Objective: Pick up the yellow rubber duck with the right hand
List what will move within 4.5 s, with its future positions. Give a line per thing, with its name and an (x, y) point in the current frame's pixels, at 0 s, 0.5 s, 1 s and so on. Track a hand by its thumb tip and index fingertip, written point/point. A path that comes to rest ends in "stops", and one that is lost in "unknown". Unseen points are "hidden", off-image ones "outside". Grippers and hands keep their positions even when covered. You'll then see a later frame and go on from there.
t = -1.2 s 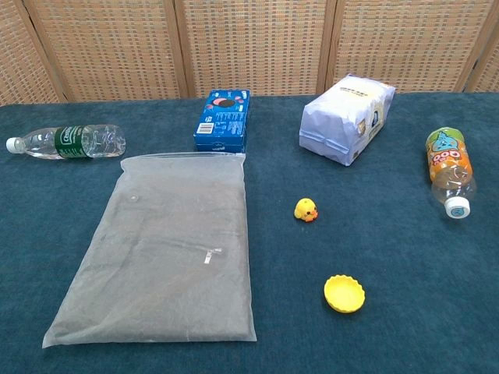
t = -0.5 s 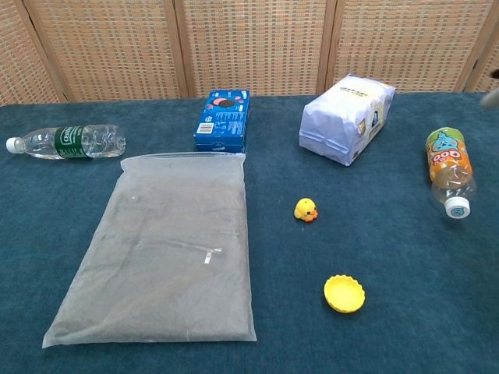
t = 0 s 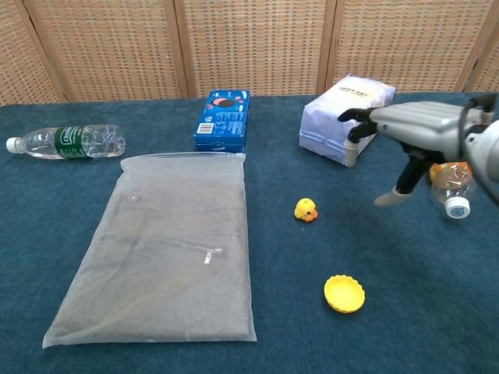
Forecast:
yellow rubber duck: (306, 210) (306, 210) (306, 210) (305, 211) (303, 212) (302, 213) (323, 273) (335, 285) (342, 290) (343, 292)
right robot hand: (376, 203)/(350, 164) (332, 221)/(313, 189) (322, 220)/(310, 193) (319, 223)/(309, 199) (310, 224)/(303, 201) (313, 225)/(301, 200) (339, 284)/(317, 257) (351, 295)/(327, 268) (363, 302)/(328, 268) (382, 264)/(324, 204)

